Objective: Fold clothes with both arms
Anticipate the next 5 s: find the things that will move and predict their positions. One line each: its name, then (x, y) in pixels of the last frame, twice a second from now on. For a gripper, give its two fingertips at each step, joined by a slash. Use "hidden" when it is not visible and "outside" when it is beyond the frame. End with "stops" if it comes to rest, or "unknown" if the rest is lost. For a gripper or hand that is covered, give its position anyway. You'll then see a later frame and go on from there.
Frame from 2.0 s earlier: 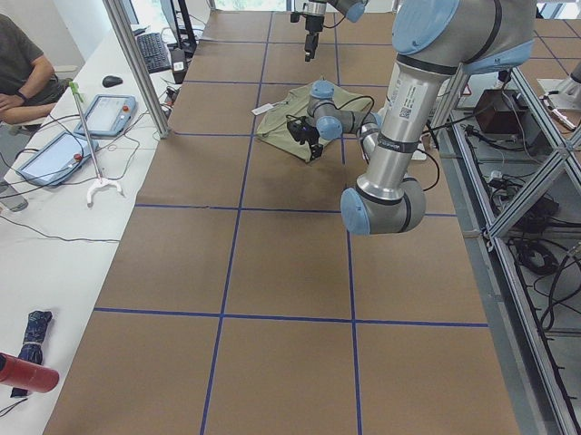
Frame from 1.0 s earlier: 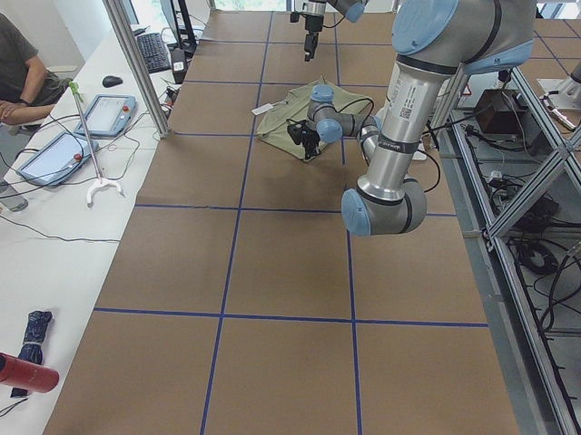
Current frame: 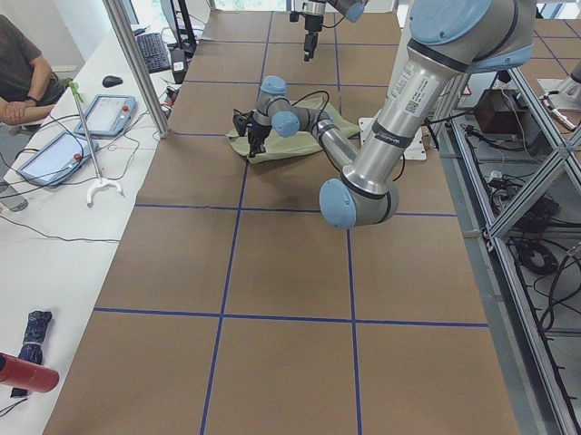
olive green shirt: (290, 132) (276, 137) (263, 141) stops
robot's left gripper: (252, 158)/(251, 157) (216, 156)/(216, 156) (202, 153)/(202, 149) (202, 155)/(205, 138) (223, 150)/(226, 131) (234, 145)/(238, 127) (235, 149)/(238, 130) (235, 152)/(238, 133) stops
robot's right gripper: (307, 63)/(311, 60) (307, 63)/(311, 60) (304, 66)/(309, 63) (303, 84)/(306, 78) (305, 111)/(304, 100) (315, 123)/(309, 111) (318, 125)/(311, 113) (315, 126)/(309, 118) stops

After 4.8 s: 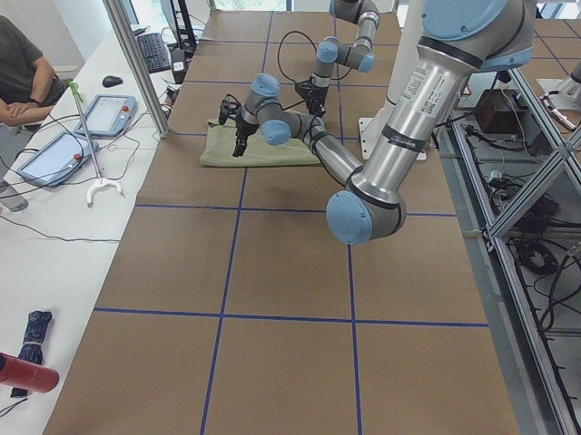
robot's right gripper: (314, 125)/(311, 121) (313, 124)/(312, 122) (314, 120)/(314, 120) (315, 119)/(315, 119) (312, 116)/(312, 116) (312, 107)/(312, 107) (318, 103)/(315, 100) (315, 111)/(308, 101) (297, 118)/(292, 109) (289, 123)/(287, 118) (291, 124)/(289, 121)

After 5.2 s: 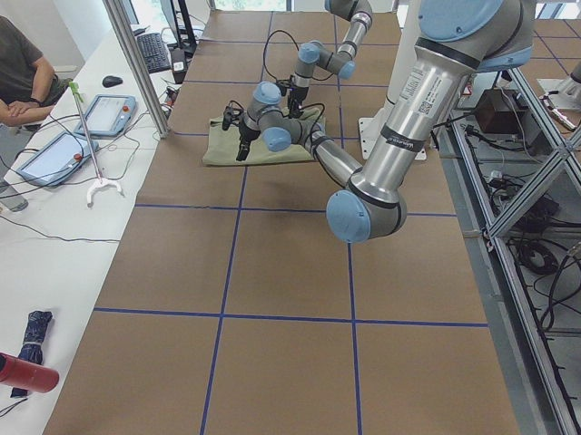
robot's left gripper: (239, 160)/(242, 142) (239, 160)/(242, 141) (239, 159)/(242, 141) (239, 158)/(242, 139) (240, 157)/(243, 139) (240, 157)/(243, 139) (240, 154)/(243, 135) (240, 147)/(243, 128) stops
robot's right gripper: (292, 125)/(290, 121) (293, 124)/(293, 123) (292, 122)/(292, 122) (296, 115)/(296, 115) (298, 110)/(298, 110) (295, 108)/(293, 104) (279, 110)/(275, 100) (252, 117)/(249, 105) (234, 120)/(233, 107) (232, 119)/(231, 107) (229, 114)/(228, 101)

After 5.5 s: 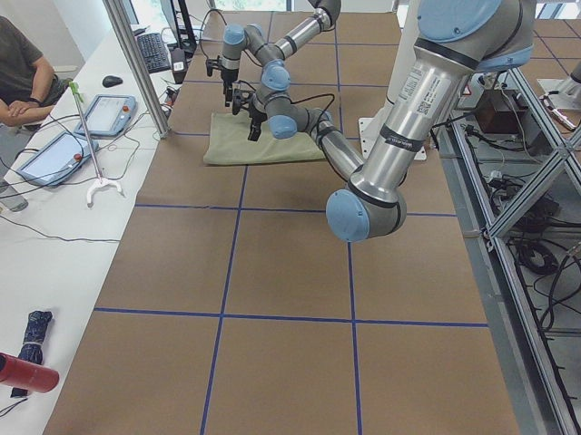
robot's left gripper: (251, 139)/(253, 118) (289, 134)/(282, 114) (324, 153)/(314, 137) (337, 155)/(326, 140) (334, 157)/(324, 143) (332, 158)/(322, 146) (327, 154)/(325, 151) (329, 147)/(328, 147) (331, 142)/(330, 142) stops
robot's right gripper: (229, 107)/(227, 96) (260, 97)/(259, 88) (281, 90)/(281, 82) (283, 90)/(283, 82) (284, 91)/(283, 83) (284, 91)/(283, 83) (284, 91)/(284, 83) (291, 98)/(295, 90) (309, 110)/(318, 102) (319, 116)/(329, 107) (318, 117)/(328, 108)

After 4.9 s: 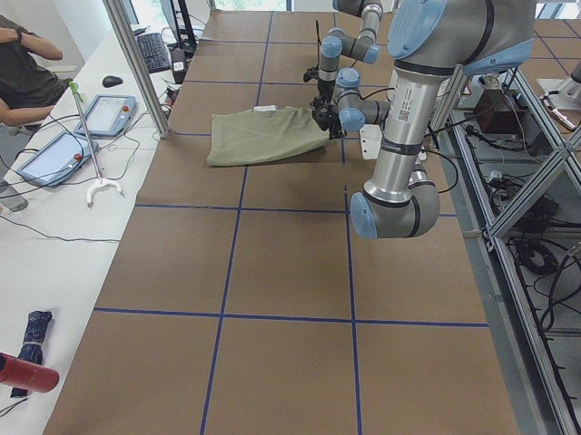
robot's left gripper: (331, 139)/(331, 138) (331, 139)/(331, 138) (331, 139)/(331, 138) (331, 139)/(331, 139) (331, 139)/(331, 139) (332, 140)/(331, 139) (343, 134)/(343, 133) (350, 127)/(350, 126) (311, 122)/(311, 121) (276, 132)/(275, 132) (256, 140)/(256, 139)
robot's right gripper: (319, 117)/(329, 108) (316, 120)/(326, 111) (317, 121)/(327, 111) (319, 121)/(327, 113) (323, 119)/(323, 118) (323, 116)/(324, 115) (336, 109)/(336, 108) (341, 102)/(341, 101) (310, 97)/(311, 97) (279, 99)/(280, 98) (259, 106)/(260, 106)

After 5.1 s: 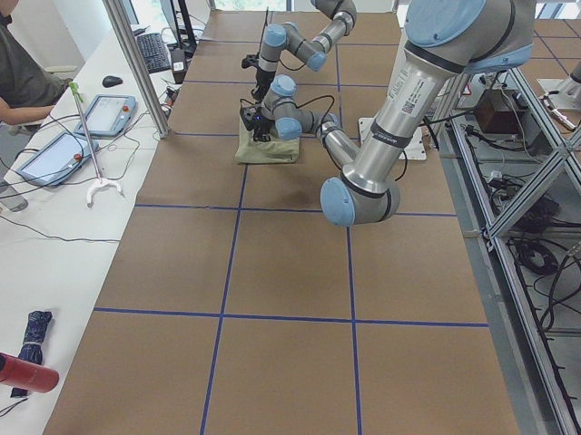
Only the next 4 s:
robot's left gripper: (254, 141)/(253, 140) (232, 151)/(230, 145) (225, 160)/(221, 142) (211, 179)/(212, 159) (187, 243)/(200, 221) (194, 313)/(213, 287) (213, 345)/(229, 316) (232, 344)/(244, 313) (240, 312)/(251, 282)
robot's right gripper: (258, 107)/(258, 107) (243, 111)/(246, 109) (231, 102)/(241, 95) (229, 77)/(236, 69) (246, 43)/(247, 33) (268, 17)/(266, 9) (282, 14)/(280, 7) (289, 13)/(289, 6) (295, 11)/(295, 5)

